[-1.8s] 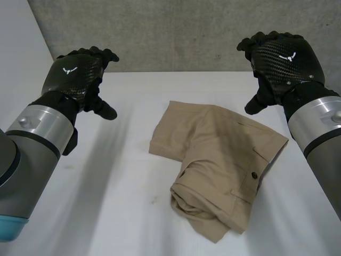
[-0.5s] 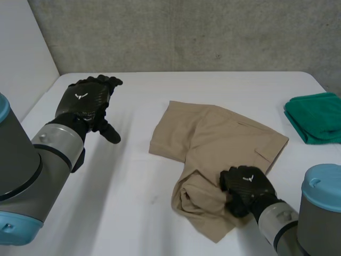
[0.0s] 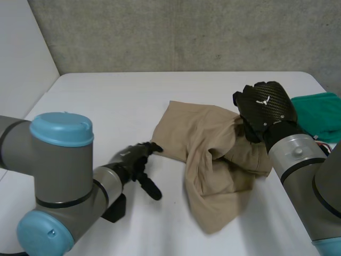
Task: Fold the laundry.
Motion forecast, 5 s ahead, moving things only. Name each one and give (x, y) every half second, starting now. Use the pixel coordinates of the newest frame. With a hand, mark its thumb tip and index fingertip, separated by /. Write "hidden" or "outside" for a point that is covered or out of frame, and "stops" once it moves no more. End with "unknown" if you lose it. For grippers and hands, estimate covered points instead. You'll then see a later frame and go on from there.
khaki shorts: (215, 155) (214, 155) (204, 133) (184, 67) (167, 67) (162, 129) (161, 134) (162, 133) (163, 133) (163, 132) (168, 136)
left robot hand: (158, 197)/(161, 150) (197, 210)/(193, 167) (141, 123)/(146, 98) outside outside (128, 168)/(139, 132) (105, 191)/(111, 171) (116, 184)/(122, 156) (119, 170)/(126, 142) (111, 154)/(118, 132) (110, 149)/(119, 127)
right robot hand: (248, 137)/(238, 110) (243, 143)/(228, 113) (256, 115)/(238, 85) outside outside (216, 151)/(202, 130) (222, 167)/(208, 141) (222, 168)/(207, 142) (220, 167)/(206, 141) (223, 161)/(207, 136) (231, 153)/(215, 130)

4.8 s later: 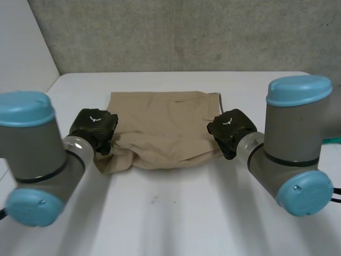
khaki shorts: (162, 131) (177, 144) (186, 148) (188, 138) (188, 138) (188, 138) (202, 144) (208, 150) (196, 154) stops
left robot hand: (107, 151)/(113, 131) (116, 145)/(128, 121) (126, 134)/(139, 104) (135, 113)/(145, 78) (127, 113)/(138, 65) (127, 152)/(138, 109) (124, 140)/(136, 92) (123, 125)/(134, 72) (146, 128)/(157, 77) (176, 155)/(191, 110) (164, 155)/(180, 111)
right robot hand: (228, 156)/(211, 132) (236, 149)/(220, 127) (236, 134)/(223, 114) (222, 108)/(217, 88) (249, 126)/(237, 91) (251, 161)/(240, 133) (251, 135)/(238, 113) (235, 126)/(216, 103) (202, 155)/(174, 118) (223, 151)/(205, 113) (231, 154)/(213, 115)

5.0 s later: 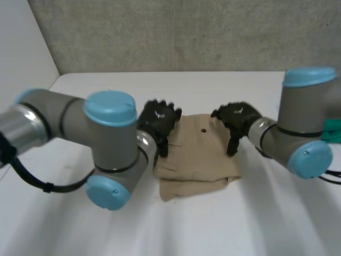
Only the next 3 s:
khaki shorts: (197, 154) (197, 152) (197, 150) (211, 141) (244, 121) (328, 58) (326, 109)
left robot hand: (164, 155)/(180, 111) (159, 147)/(177, 99) (154, 139)/(175, 86) (151, 134)/(172, 79) (150, 133)/(170, 78) (149, 131)/(168, 75) (150, 133)/(169, 78)
right robot hand: (231, 154)/(213, 115) (221, 161)/(205, 127) (212, 168)/(198, 138) (224, 158)/(212, 133) (266, 124)/(257, 103) (340, 49)/(331, 20) (339, 117)/(330, 98)

